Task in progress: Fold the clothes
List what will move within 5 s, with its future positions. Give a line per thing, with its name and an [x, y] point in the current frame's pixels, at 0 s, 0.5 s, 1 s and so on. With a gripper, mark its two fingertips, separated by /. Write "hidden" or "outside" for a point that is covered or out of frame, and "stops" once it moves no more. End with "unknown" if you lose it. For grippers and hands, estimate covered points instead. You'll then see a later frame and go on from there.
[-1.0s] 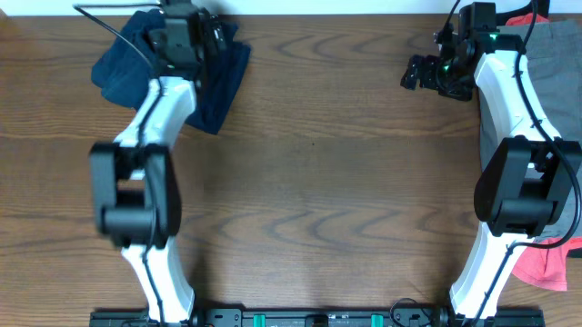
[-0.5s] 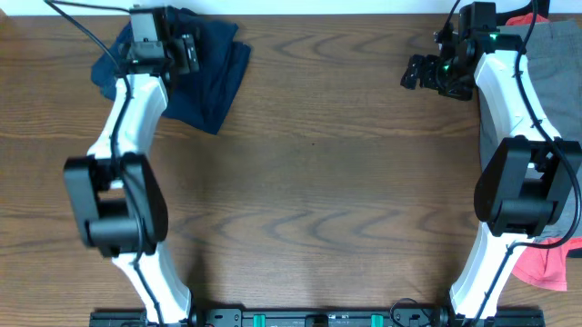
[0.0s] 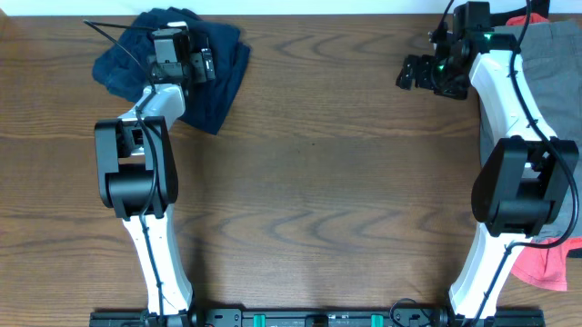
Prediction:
robot's left gripper: [167, 62]/[204, 58] outside [129, 1]/outside [140, 39]/[188, 35] [141, 42]/[189, 38] [141, 42]/[189, 38] [141, 42]/[189, 38] [141, 42]/[189, 38] [121, 55]/[176, 53] [138, 137]/[192, 138] [152, 177]/[202, 178]
robot's right gripper: [398, 81]/[436, 90] [408, 59]/[452, 60] [438, 54]/[502, 37] [465, 71]/[544, 46] [418, 165]/[474, 147] [410, 186]/[461, 172] [409, 189]/[458, 176] stops

